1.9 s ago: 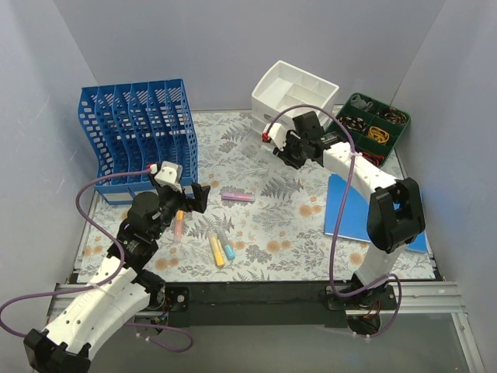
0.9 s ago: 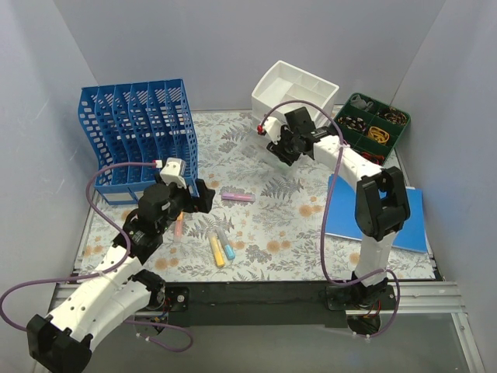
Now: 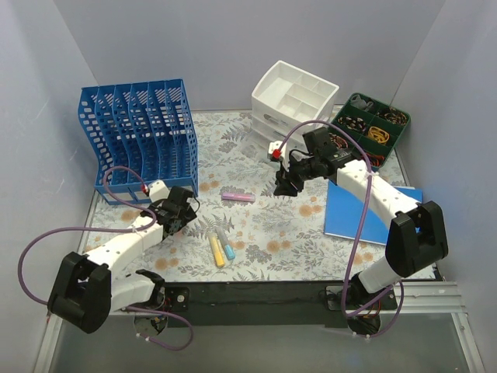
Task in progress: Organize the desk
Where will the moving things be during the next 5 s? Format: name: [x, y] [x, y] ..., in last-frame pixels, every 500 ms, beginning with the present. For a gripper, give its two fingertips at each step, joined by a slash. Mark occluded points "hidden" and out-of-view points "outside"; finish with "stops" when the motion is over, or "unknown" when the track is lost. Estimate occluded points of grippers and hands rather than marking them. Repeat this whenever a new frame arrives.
orange highlighter: [179, 225] [183, 225] [193, 226] [216, 205] [246, 162] [266, 144] [271, 144] [277, 142] stops
green highlighter: [275, 162] [275, 162] [275, 162] [275, 162] [275, 162] [275, 161] [278, 159] [284, 151] stops
robot's left gripper: [166, 227]/[185, 215] [175, 227]/[184, 220] [189, 227]/[194, 223] [212, 209]/[216, 205] [246, 161]/[250, 157] [265, 146]/[267, 141] [267, 146]/[272, 138] [262, 150]/[274, 130] [236, 148]/[255, 136] [199, 159]/[225, 164] [182, 167]/[210, 173]
robot's right gripper: [274, 193]/[275, 184] [275, 193]/[276, 184] [276, 192]/[278, 182] [279, 190]/[281, 181] [287, 184]/[290, 175] [290, 183]/[292, 174] [291, 183]/[294, 174] [291, 183]/[294, 174] [289, 191]/[291, 181] [278, 213]/[276, 200] [251, 209]/[248, 194]

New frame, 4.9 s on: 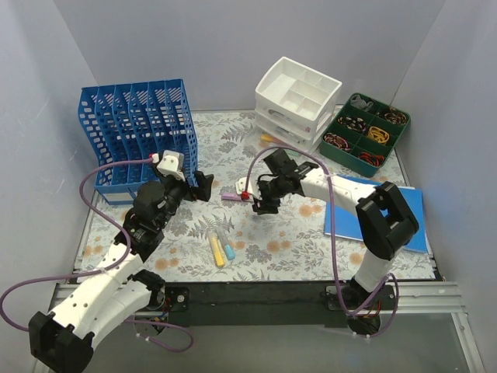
pink highlighter: [238, 197] [238, 197] [238, 198] [240, 195] [246, 189] hidden hidden hidden hidden hidden [278, 158]
robot's left gripper: [184, 168]/[212, 174] [174, 166]/[204, 170] [171, 167]/[201, 170] [171, 167]/[200, 170] [170, 167]/[200, 170] [170, 167]/[200, 170] [170, 167]/[200, 170] [170, 167]/[200, 170] [171, 167]/[201, 171] [190, 182]/[215, 184] [192, 207]/[209, 203]
robot's right gripper: [258, 214]/[255, 199] [244, 204]/[243, 190] [244, 203]/[244, 195] [244, 202]/[244, 197] [253, 191]/[254, 185] [267, 174]/[269, 168] [275, 156]/[278, 150] [283, 147]/[287, 142] [282, 152]/[289, 143] [271, 169]/[276, 157] [240, 223]/[239, 210]

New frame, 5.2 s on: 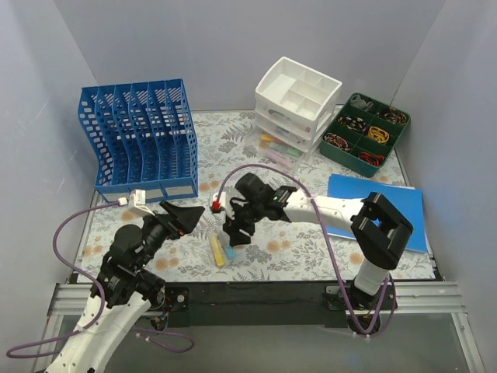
blue highlighter: [225, 244] hidden [231, 235] [257, 198] [280, 167] hidden hidden hidden hidden hidden hidden
yellow highlighter: [216, 249] [213, 250] [211, 250] [211, 250] [211, 250] [211, 250] [211, 250] [211, 250] [212, 251] [220, 249] [242, 228]
robot's left gripper: [187, 212]/[203, 206] [181, 214]/[195, 206] [186, 220]/[201, 207] [189, 223]/[204, 209] [189, 237]/[207, 220] [190, 243]/[209, 227] [195, 245]/[215, 232] [201, 241]/[217, 231] [205, 241]/[216, 236] [212, 239]/[218, 238] [243, 218]/[249, 216]
robot's right gripper: [230, 244]/[230, 229] [222, 247]/[230, 231] [225, 235]/[227, 230] [250, 196]/[254, 192] [279, 153]/[283, 148] [274, 146]/[277, 141] [275, 148]/[280, 138] [267, 162]/[272, 150] [271, 188]/[277, 167] [267, 198]/[270, 177] [264, 205]/[266, 188]

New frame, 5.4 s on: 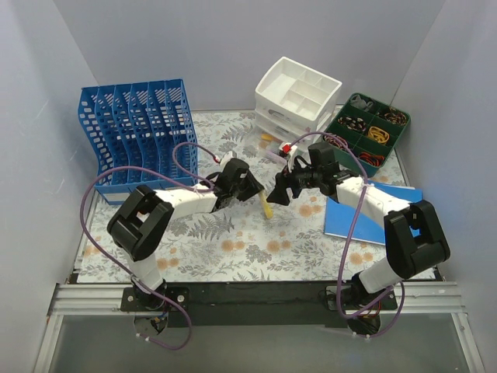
yellow highlighter: [265, 203] [275, 170] [286, 162] [284, 145] hidden hidden [281, 153] hidden hidden hidden hidden
clear plastic drawer: [276, 148] [276, 148] [276, 148] [276, 148] [276, 148] [276, 148] [278, 147] [283, 142] [286, 138] stops
robot's left gripper: [258, 190]/[263, 187] [274, 169]/[278, 165] [275, 167]/[291, 153] [262, 161]/[279, 149] [241, 150]/[261, 142] [230, 153]/[252, 161] [213, 154]/[238, 166] [207, 150]/[233, 162] stops
robot's right gripper: [266, 198]/[275, 186] [273, 189]/[284, 182] [287, 179]/[290, 177] [285, 156]/[288, 154] [279, 148]/[284, 144] [275, 152]/[281, 144] [262, 156]/[262, 156] [277, 149]/[277, 149] [283, 144]/[283, 144] [275, 162]/[277, 152] [296, 208]/[295, 196]

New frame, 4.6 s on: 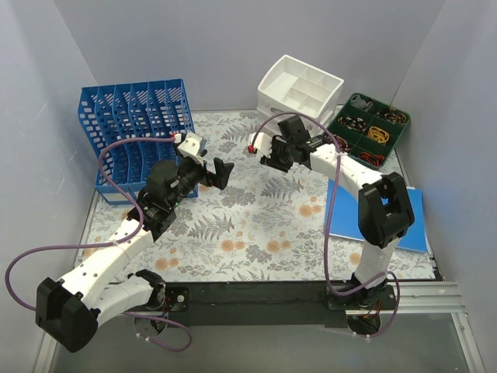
blue folder: [375, 213] [375, 213] [375, 213] [375, 213] [371, 209] [332, 206] [302, 200] [288, 195] [255, 159] [201, 129] [152, 135]
robot's left gripper: [207, 151]/[233, 163] [207, 151]/[233, 163] [207, 151]/[233, 163] [208, 151]/[234, 163] [221, 161]/[244, 170] [243, 212]/[255, 197] [252, 222]/[268, 203] [261, 202]/[262, 200] [240, 164]/[241, 164] [187, 140]/[188, 140] [137, 147]/[139, 147]
robot's right gripper: [274, 167]/[276, 156] [300, 211]/[299, 198] [337, 232]/[339, 217] [347, 243]/[349, 230] [345, 229]/[345, 229] [316, 224]/[316, 224] [288, 213]/[288, 213] [280, 215]/[280, 215] [288, 208]/[289, 183] [299, 205]/[305, 183] [298, 206]/[303, 184]

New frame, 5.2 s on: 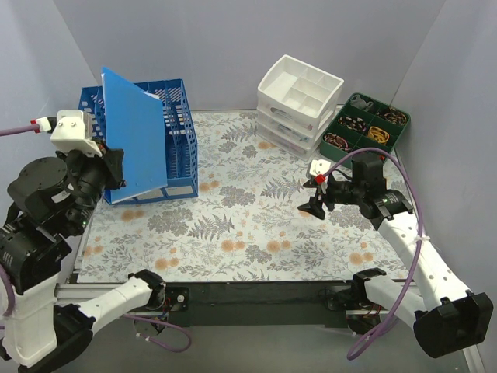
blue folder: [135, 137] [164, 126] [172, 124] [174, 123] [177, 125] [176, 127] [174, 127] [174, 127] [176, 122] [180, 116] [183, 115]
robot's left gripper: [123, 147]/[124, 147] [156, 129]/[157, 129] [167, 122]/[169, 122] [173, 125]/[174, 126] [171, 114]/[174, 115] [168, 91]/[183, 91] [140, 107]/[167, 103] [166, 156]/[173, 155] [175, 148]/[179, 147] [165, 119]/[182, 117] [159, 149]/[187, 149]
robot's right gripper: [297, 206]/[303, 185] [297, 207]/[303, 186] [297, 207]/[303, 186] [297, 207]/[303, 186] [297, 207]/[303, 186] [297, 207]/[303, 186] [297, 207]/[302, 186] [297, 207]/[303, 187] [298, 206]/[304, 186] [300, 204]/[307, 185] [334, 172]/[361, 157]

